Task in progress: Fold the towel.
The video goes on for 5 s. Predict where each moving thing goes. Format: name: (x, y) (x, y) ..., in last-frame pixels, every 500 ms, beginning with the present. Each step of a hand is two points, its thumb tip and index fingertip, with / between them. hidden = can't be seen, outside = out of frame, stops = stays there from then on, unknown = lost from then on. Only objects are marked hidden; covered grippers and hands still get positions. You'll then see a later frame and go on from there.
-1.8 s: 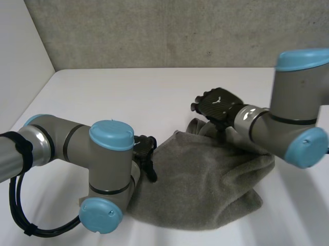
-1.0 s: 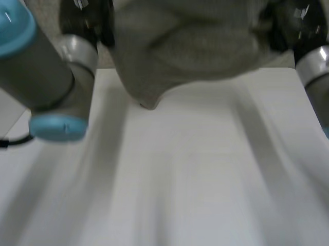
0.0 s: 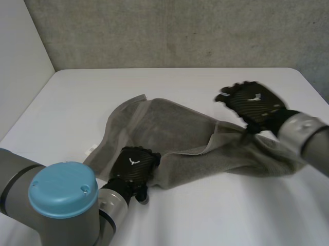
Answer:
grey towel: (182, 142) (180, 142) (188, 142) (200, 107) (206, 89) (190, 126) (201, 128) (212, 130) (218, 130) (205, 139) (181, 157)
left black robot hand: (144, 200)/(158, 161) (121, 203)/(133, 161) (132, 187)/(139, 165) (110, 107)/(117, 93) (96, 53)/(104, 41) (117, 97)/(129, 71) (147, 124)/(159, 98) (177, 151)/(189, 126) (193, 158)/(204, 134) (147, 158)/(155, 139) (97, 175)/(106, 143)
right black robot hand: (244, 141)/(216, 99) (218, 146)/(202, 132) (250, 131)/(241, 121) (292, 83)/(284, 69) (311, 52)/(302, 36) (253, 93)/(240, 76) (259, 117)/(246, 95) (264, 140)/(252, 114) (267, 150)/(255, 122) (265, 158)/(252, 136) (255, 170)/(242, 154)

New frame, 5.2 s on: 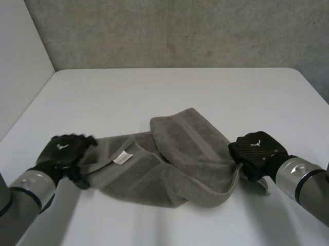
grey towel: (172, 164) (172, 164) (172, 164) (170, 115) (169, 67) (167, 18) (176, 113) (174, 126) (174, 126) (174, 125) (176, 124)
left black robot hand: (85, 186)/(95, 143) (130, 151)/(141, 119) (130, 148)/(137, 134) (106, 108)/(111, 95) (82, 68)/(85, 55) (58, 28)/(59, 15) (95, 137)/(104, 118) (99, 155)/(112, 128) (100, 161)/(115, 136) (102, 163)/(116, 141) (104, 157)/(116, 137)
right black robot hand: (249, 175)/(236, 160) (246, 182)/(232, 165) (246, 183)/(232, 166) (252, 132)/(240, 115) (257, 80)/(248, 64) (263, 28)/(257, 13) (239, 155)/(224, 135) (243, 165)/(227, 143) (245, 167)/(229, 145) stops

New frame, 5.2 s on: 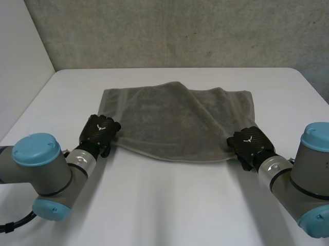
grey towel: (177, 124) (178, 122) (180, 128) (182, 135) (184, 140) (183, 139) (182, 135) (190, 136) (209, 138) (217, 140) (192, 141)
left black robot hand: (105, 154)/(116, 135) (101, 154)/(111, 135) (91, 158)/(100, 140) (81, 162)/(90, 146) (80, 157)/(88, 142) (105, 127)/(114, 103) (111, 131)/(121, 90) (109, 148)/(115, 102) (110, 151)/(115, 104) (112, 154)/(117, 107) (116, 157)/(123, 109)
right black robot hand: (247, 168)/(231, 147) (255, 161)/(243, 142) (278, 161)/(262, 140) (301, 160)/(280, 137) (308, 152)/(286, 131) (268, 123)/(256, 108) (271, 131)/(258, 104) (284, 146)/(269, 115) (285, 118)/(272, 95) (271, 105)/(258, 87) (220, 149)/(201, 123)

